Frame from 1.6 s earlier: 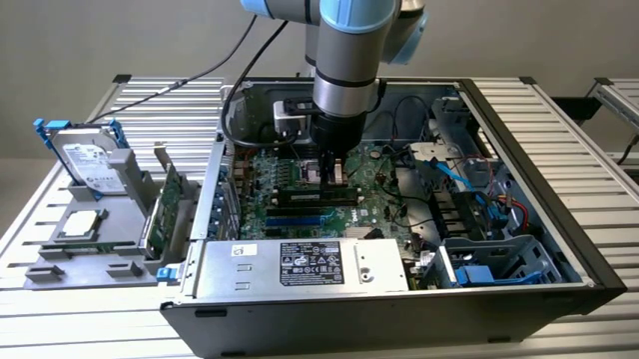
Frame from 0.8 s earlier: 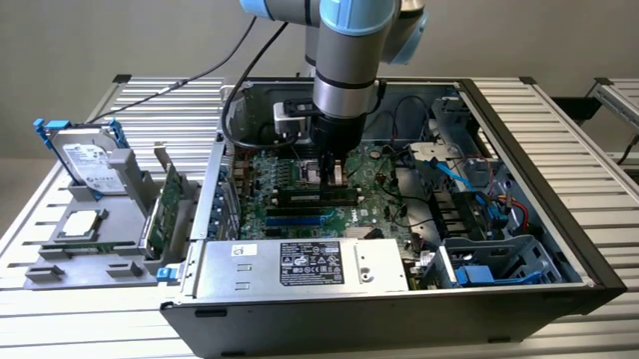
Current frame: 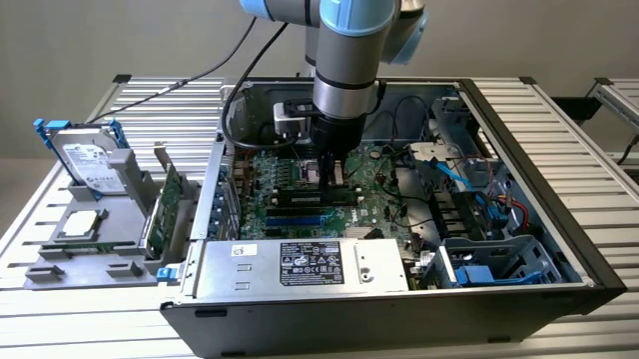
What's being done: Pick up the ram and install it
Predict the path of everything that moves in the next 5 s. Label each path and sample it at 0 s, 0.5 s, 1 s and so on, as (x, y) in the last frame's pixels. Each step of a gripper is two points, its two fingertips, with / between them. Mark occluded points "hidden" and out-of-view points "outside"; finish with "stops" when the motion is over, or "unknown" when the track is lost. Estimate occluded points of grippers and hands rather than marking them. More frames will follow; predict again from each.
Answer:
gripper: (324, 191)/(326, 201) (322, 186)/(326, 204) (321, 182)/(325, 202) (320, 178)/(324, 198) (320, 177)/(324, 195) (321, 183)/(323, 190) (322, 186)/(322, 187) stops

